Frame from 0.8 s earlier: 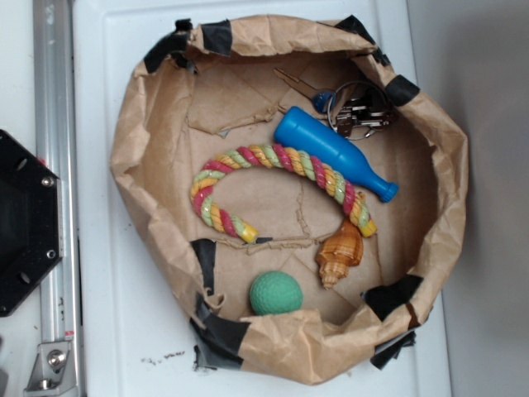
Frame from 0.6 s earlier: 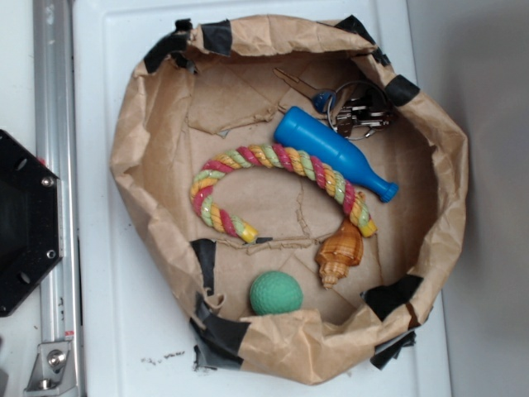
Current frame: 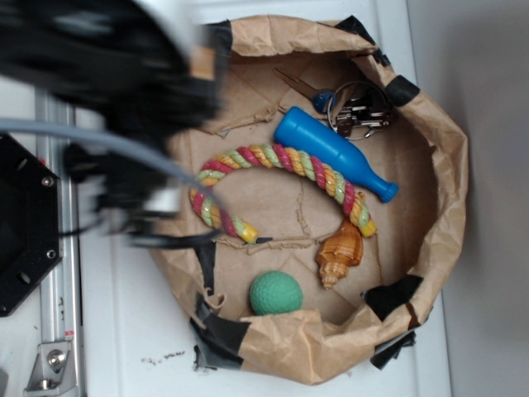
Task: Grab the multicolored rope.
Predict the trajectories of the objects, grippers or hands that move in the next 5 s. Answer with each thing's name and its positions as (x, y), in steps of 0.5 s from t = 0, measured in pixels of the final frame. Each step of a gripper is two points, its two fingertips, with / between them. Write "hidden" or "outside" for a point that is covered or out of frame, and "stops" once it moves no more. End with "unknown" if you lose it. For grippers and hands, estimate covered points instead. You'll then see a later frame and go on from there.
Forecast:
multicolored rope: (279, 184) (279, 184) (280, 185) (279, 182) (268, 181) (254, 188) (248, 194) (249, 198) (249, 198) (254, 202) (261, 206)
blue plastic bottle: (331, 151) (332, 151) (341, 151) hidden hidden hidden hidden hidden (269, 141) hidden (269, 141)
green ball: (276, 296) (277, 295) (280, 289) (285, 276) (278, 271) (268, 277) (280, 298) (308, 320) (324, 322) (326, 323) (328, 324)
orange-brown seashell: (340, 252) (340, 252) hidden hidden (340, 252) (339, 256) (339, 261) (342, 261) (343, 261) (351, 264) (359, 268)
robot's right gripper: (157, 83)/(151, 191) (316, 122)/(290, 203) (328, 183)/(291, 251) (368, 152)/(323, 211) (342, 164)/(296, 215) (316, 204)/(281, 238) (323, 205)/(280, 248) (360, 208)/(300, 257) (331, 244)/(266, 279) (328, 256)/(281, 283) (328, 249)/(302, 268)

